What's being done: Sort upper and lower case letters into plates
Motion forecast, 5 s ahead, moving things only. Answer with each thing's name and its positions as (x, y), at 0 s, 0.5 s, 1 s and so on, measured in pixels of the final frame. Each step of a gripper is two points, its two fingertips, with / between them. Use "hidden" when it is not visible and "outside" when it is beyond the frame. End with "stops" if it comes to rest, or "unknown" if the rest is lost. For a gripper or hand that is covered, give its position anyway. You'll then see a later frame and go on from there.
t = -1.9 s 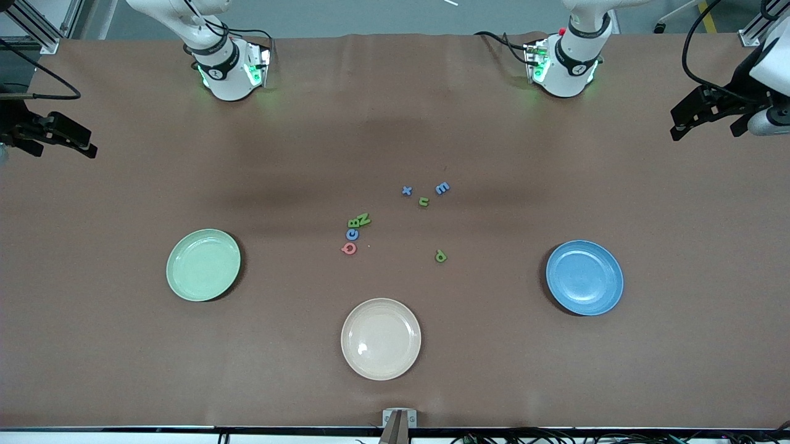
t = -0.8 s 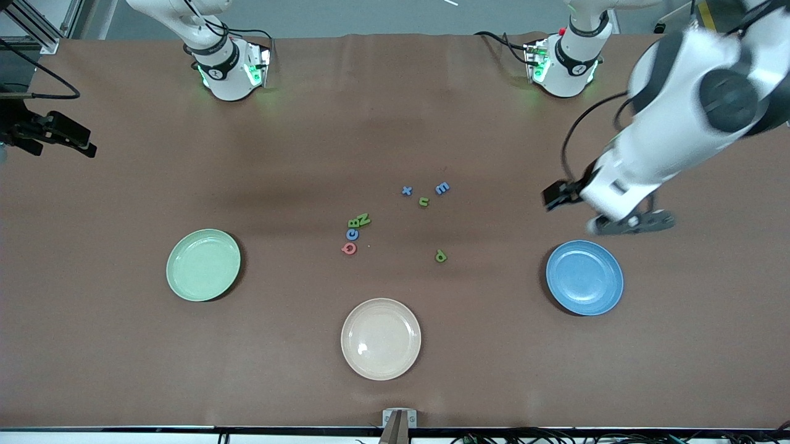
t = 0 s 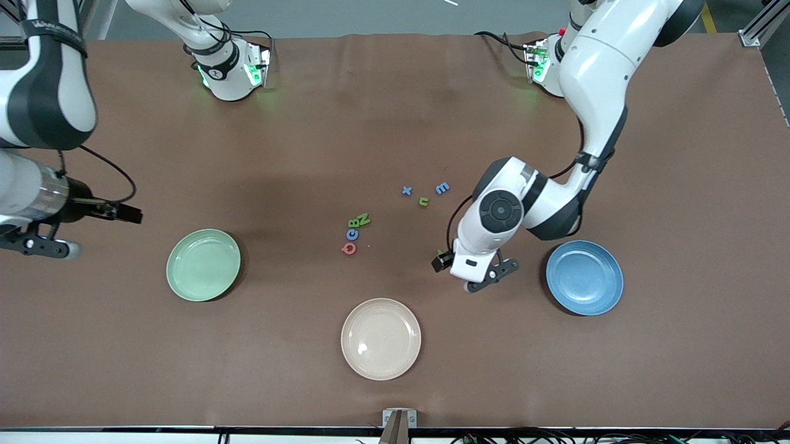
green lowercase p: (441, 257) hidden hidden hidden hidden hidden hidden hidden hidden hidden (588, 271)
robot's left gripper: (442, 266)/(472, 250) (433, 260)/(456, 245) (432, 266)/(451, 252) (432, 264)/(447, 254) (436, 262)/(443, 257) (487, 276)/(495, 270) (560, 273)/(568, 268) (583, 278)/(591, 273) (575, 278)/(599, 263) (530, 259)/(560, 245) (475, 234)/(503, 221)
robot's right gripper: (98, 212)/(140, 219) (212, 241)/(242, 261) (295, 254)/(312, 275) (320, 252)/(334, 272) (330, 247)/(343, 266) (342, 242)/(355, 261) (348, 240)/(359, 257) (346, 247)/(352, 257) (286, 260)/(294, 270) (215, 248)/(225, 255) (211, 238)/(221, 244)

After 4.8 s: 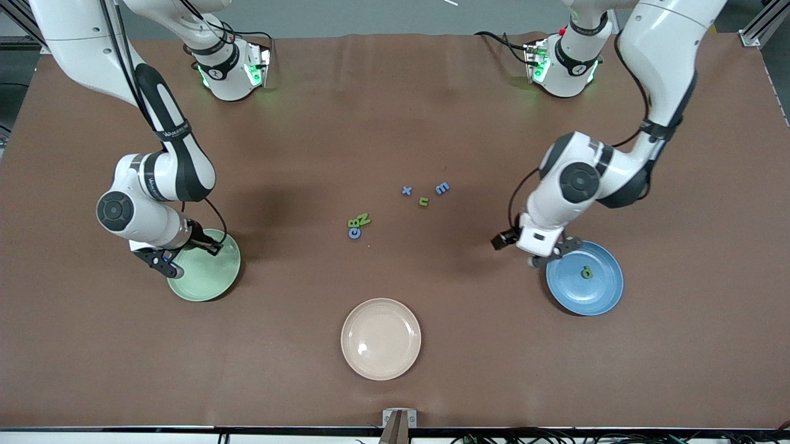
blue lowercase m: (442, 189) hidden hidden hidden hidden hidden hidden hidden hidden (560, 265) (560, 265)
robot's left gripper: (500, 247)/(529, 234) (458, 224)/(484, 208) (440, 212)/(462, 195) (430, 199)/(450, 185) (432, 195)/(448, 184) (436, 196)/(446, 190) (487, 244)/(497, 236) (556, 267)/(567, 260) (560, 275)/(577, 264) (528, 265)/(555, 249) (459, 234)/(482, 214)
robot's right gripper: (210, 242)/(220, 248) (212, 237)/(222, 243) (212, 239)/(222, 245) (203, 237)/(228, 253) (261, 239)/(284, 260) (316, 230)/(336, 252) (326, 226)/(345, 247) (333, 230)/(351, 252) (343, 225)/(360, 247) (352, 223)/(368, 245) (350, 225)/(363, 242)

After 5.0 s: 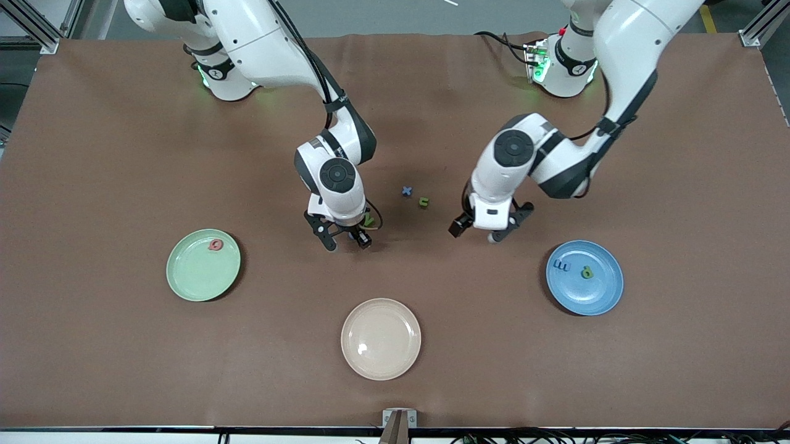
blue letter G: (354, 233) hidden hidden hidden hidden hidden hidden hidden hidden (195, 259) (195, 259)
robot's left gripper: (459, 234)/(482, 214) (439, 224)/(455, 200) (428, 217)/(441, 195) (419, 211)/(430, 189) (420, 211)/(429, 192) (417, 210)/(424, 196) (419, 210)/(424, 200) (435, 230)/(439, 223) (467, 258)/(473, 252) (522, 273)/(531, 268) (567, 282)/(575, 276)
robot's right gripper: (350, 224)/(363, 242) (351, 227)/(362, 243) (354, 231)/(363, 243) (347, 237)/(354, 246) (270, 255)/(278, 263) (188, 256)/(198, 261) (188, 257)/(198, 262) (190, 257)/(200, 263) (189, 252)/(212, 266) (285, 234)/(307, 257) (336, 224)/(355, 246)

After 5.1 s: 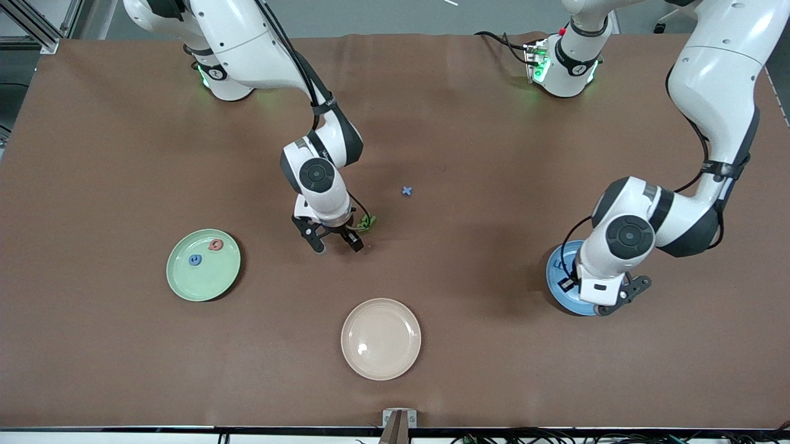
green letter B: (362, 227) (362, 227) hidden hidden hidden hidden hidden hidden hidden (227, 260) (227, 260)
robot's left gripper: (572, 282)/(580, 277) (568, 287)/(587, 273) (536, 280)/(560, 261) (471, 256)/(491, 234) (428, 231)/(441, 210) (410, 209)/(421, 190) (405, 201)/(414, 182) (402, 197)/(411, 180) (402, 198)/(410, 183) (403, 195)/(406, 188) (426, 231)/(429, 223)
robot's right gripper: (339, 225)/(356, 246) (348, 227)/(361, 245) (358, 221)/(369, 236) (361, 225)/(366, 231) (329, 240)/(335, 247) (243, 252)/(250, 258) (196, 258)/(204, 263) (215, 262)/(223, 266) (216, 259)/(233, 268) (235, 251)/(261, 270) (331, 232)/(359, 247)

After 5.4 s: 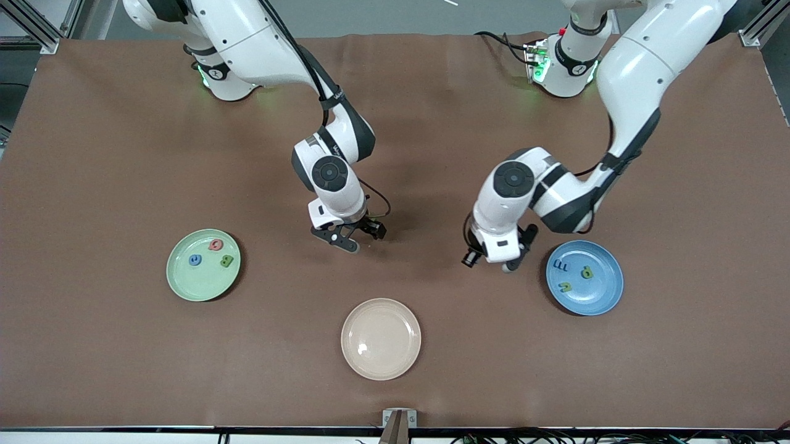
robot's left gripper: (470, 261)/(474, 253) (538, 273)/(545, 267) (581, 273)/(589, 268) (595, 279)/(608, 272) (579, 283)/(610, 270) (602, 280)/(643, 272) (627, 282)/(673, 276) (603, 280)/(647, 274) (626, 259)/(671, 250) (658, 195)/(712, 188) (679, 159)/(735, 156)
robot's right gripper: (349, 223)/(377, 235) (356, 217)/(378, 229) (362, 217)/(375, 225) (362, 220)/(371, 225) (317, 245)/(326, 251) (222, 268)/(233, 272) (180, 273)/(190, 277) (195, 273)/(205, 276) (202, 272)/(212, 275) (191, 272)/(214, 280) (156, 260)/(191, 267)

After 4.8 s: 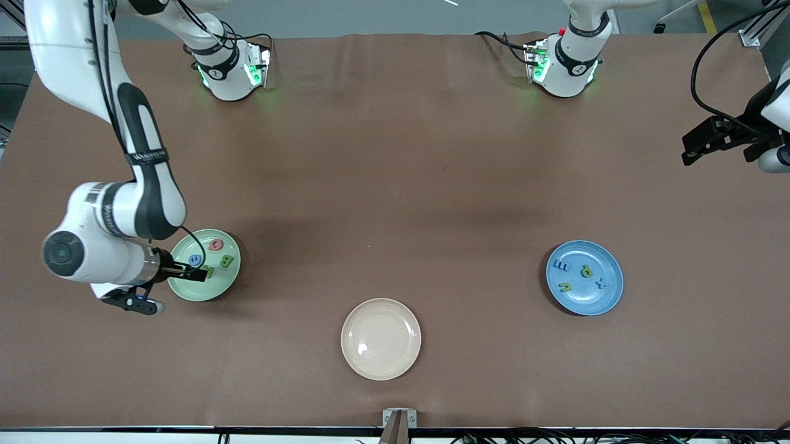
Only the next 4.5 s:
robot's left gripper: (684, 163)/(741, 159) (680, 155)/(734, 149) (675, 161)/(729, 156) (664, 157)/(719, 153) (673, 155)/(728, 151) (662, 167)/(716, 164) (661, 171)/(715, 168) (663, 172)/(716, 169) (661, 168)/(715, 166) (659, 164)/(714, 162)
robot's right gripper: (171, 266)/(204, 274) (117, 250)/(156, 253) (71, 239)/(114, 243) (64, 239)/(108, 243) (71, 239)/(117, 241) (62, 227)/(108, 229) (67, 207)/(110, 210) (52, 185)/(98, 187) (29, 156)/(78, 158) (40, 166)/(88, 168)

